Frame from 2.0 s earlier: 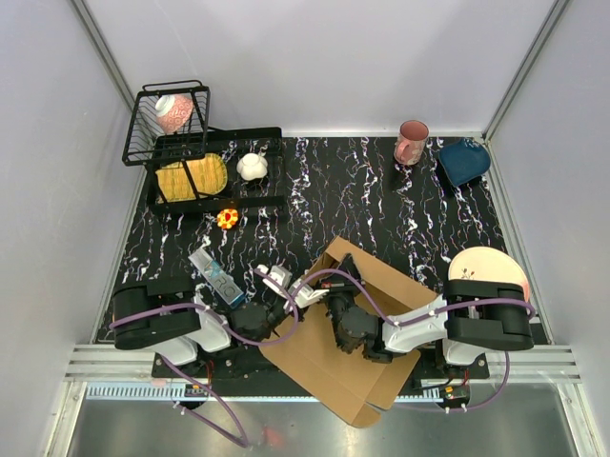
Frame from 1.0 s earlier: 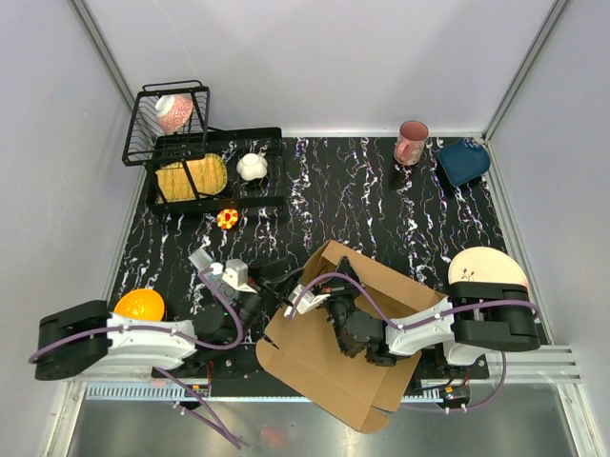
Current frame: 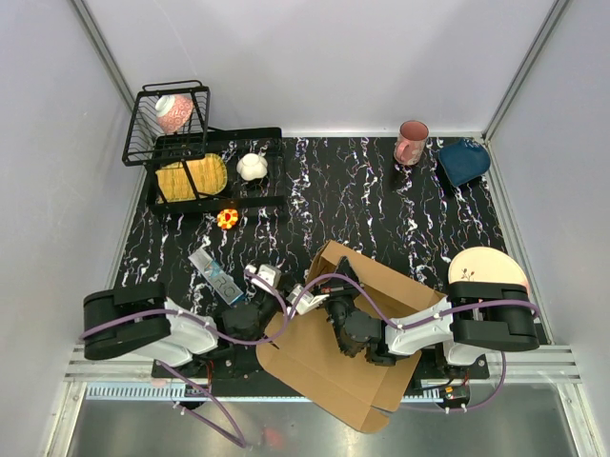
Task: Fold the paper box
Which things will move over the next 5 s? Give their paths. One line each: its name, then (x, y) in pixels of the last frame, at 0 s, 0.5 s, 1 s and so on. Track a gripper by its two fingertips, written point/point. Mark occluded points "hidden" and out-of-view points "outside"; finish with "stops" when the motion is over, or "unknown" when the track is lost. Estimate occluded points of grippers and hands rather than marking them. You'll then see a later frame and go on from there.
brown cardboard box: (349, 333) (350, 334) (350, 334) (351, 334) (352, 334) (355, 331) (366, 323) (366, 325) (361, 325) (361, 321) (357, 312)
robot's left gripper: (293, 273)/(309, 282) (293, 278)/(315, 292) (302, 270)/(326, 286) (316, 263)/(338, 280) (326, 267)/(326, 267) (325, 264)/(325, 264) (333, 253)/(333, 253) (330, 257)/(330, 257) (322, 257)/(322, 257) (316, 256)/(316, 256) (313, 253)/(313, 253)
robot's right gripper: (342, 256)/(342, 256) (342, 256)/(342, 256) (343, 256)/(343, 256) (343, 257)/(343, 257) (344, 257)/(344, 257) (334, 264)/(346, 248) (341, 277)/(355, 254) (344, 279)/(358, 256) (350, 261)/(363, 241) (359, 252)/(384, 232) (345, 267)/(374, 242)

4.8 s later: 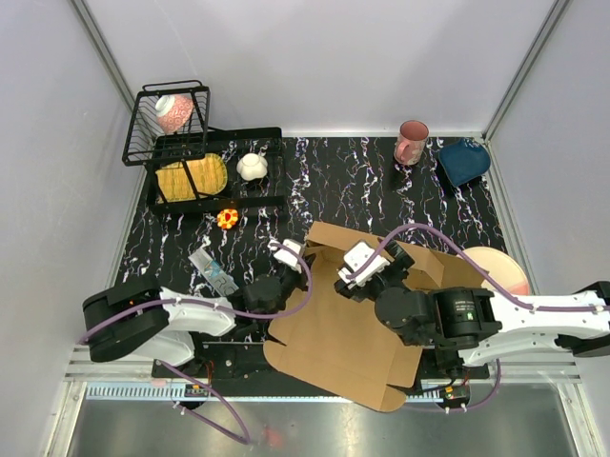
brown cardboard box: (358, 313) (356, 309) (353, 312) (350, 313) (348, 314) (345, 315) (344, 315) (342, 315) stops
robot's right gripper: (348, 262)/(377, 238) (354, 249)/(378, 235) (344, 229)/(362, 221) (335, 239)/(350, 232) (335, 241)/(350, 234) (334, 243)/(349, 236) (334, 243)/(348, 236) (332, 243)/(347, 236) stops

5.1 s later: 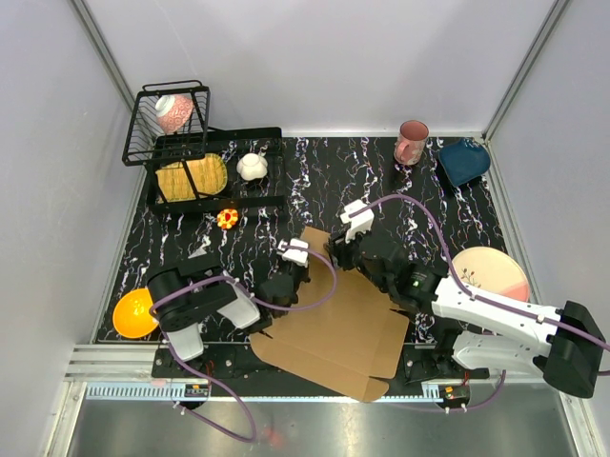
brown cardboard box: (338, 314) (347, 304) (345, 298) (335, 295) (330, 294) (327, 294) (327, 294) (326, 294) (325, 294) (325, 295) (322, 300)
robot's left gripper: (306, 245)/(306, 245) (301, 236)/(301, 236) (296, 251)/(296, 251) (275, 250)/(275, 250) (265, 249)/(265, 249) (265, 247)/(265, 247) (265, 248)/(265, 248) (269, 246)/(269, 246) (271, 245)/(271, 245) (272, 246)/(272, 246) (268, 250)/(268, 250)
robot's right gripper: (326, 244)/(342, 235) (340, 220)/(374, 210) (395, 202)/(435, 200) (406, 235)/(423, 238) (382, 269)/(396, 271) (377, 271)/(390, 274) (372, 268)/(374, 269) (365, 271)/(365, 271) (357, 257)/(380, 256) (401, 234)/(422, 239) (410, 234)/(435, 244)

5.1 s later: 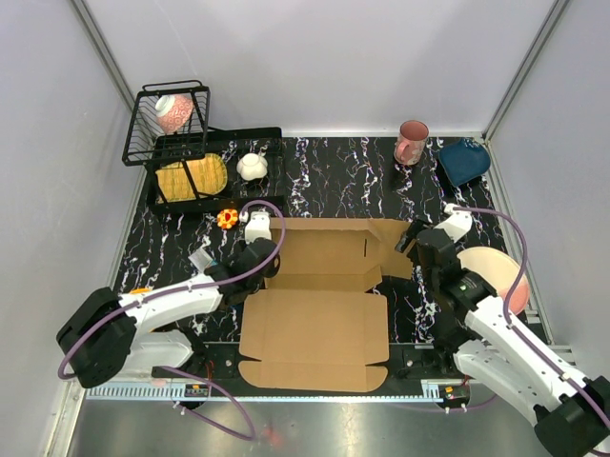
brown cardboard box: (321, 301) (320, 300) (319, 298) (319, 293) (322, 294) (324, 294) (326, 294) (328, 293) (330, 292) (331, 293) (329, 297)
robot's right gripper: (406, 233)/(431, 243) (402, 241)/(408, 243) (391, 248)/(391, 248) (379, 254)/(379, 254) (362, 258)/(366, 257) (360, 257)/(375, 255) (352, 246)/(363, 245) (349, 246)/(367, 245) (371, 241)/(389, 240) (382, 237)/(405, 238) (418, 235)/(437, 244)

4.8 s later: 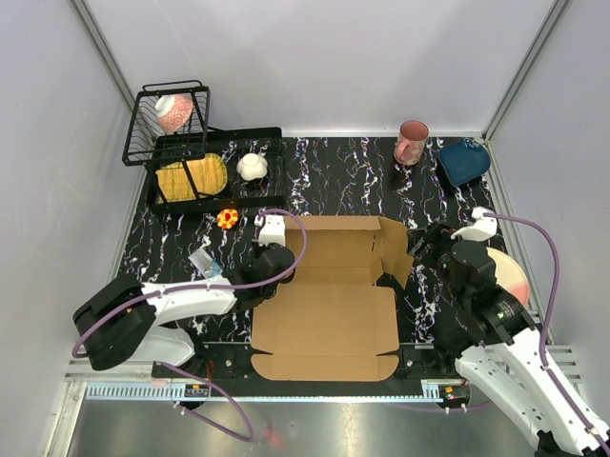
brown cardboard box: (330, 296) (326, 298) (323, 300) (324, 298) (327, 296) (330, 293) (333, 291) (334, 290) (332, 289) (332, 285) (336, 279)
robot's left gripper: (276, 246)/(276, 246) (271, 249)/(271, 249) (270, 248)/(270, 248) (271, 249)/(271, 249) (274, 246)/(274, 246) (277, 245)/(277, 245) (279, 243)/(279, 243) (278, 244)/(278, 244) (278, 241)/(278, 241) (281, 233)/(281, 233) (275, 236)/(275, 236)
robot's right gripper: (410, 231)/(432, 238) (421, 244)/(433, 250) (383, 254)/(395, 257) (365, 252)/(381, 254) (360, 240)/(376, 241) (371, 235)/(374, 235) (376, 233)/(378, 233) (375, 230)/(375, 230) (371, 234)/(382, 234) (354, 242)/(384, 238) (373, 222)/(405, 222)

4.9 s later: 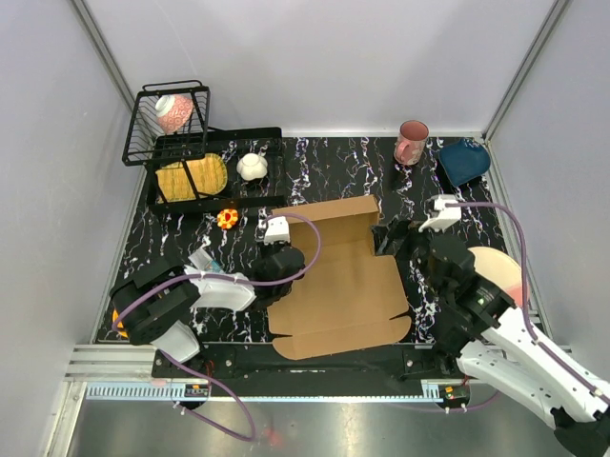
brown cardboard box: (336, 278) (330, 285) (329, 287) (332, 290) (335, 293) (335, 293) (335, 293) (332, 293) (331, 293) stops
robot's left gripper: (276, 235)/(276, 235) (278, 234)/(278, 234) (278, 235)/(289, 236) (275, 234)/(295, 238) (263, 226)/(288, 226) (274, 229)/(282, 228) stops
robot's right gripper: (373, 226)/(404, 225) (373, 206)/(400, 212) (363, 216)/(380, 218) (366, 218)/(383, 220) (370, 218)/(382, 220) (372, 219)/(382, 221) (372, 220)/(381, 222) (375, 227)/(381, 230) (372, 236)/(384, 241) (372, 231)/(377, 233) (372, 233)/(384, 239)

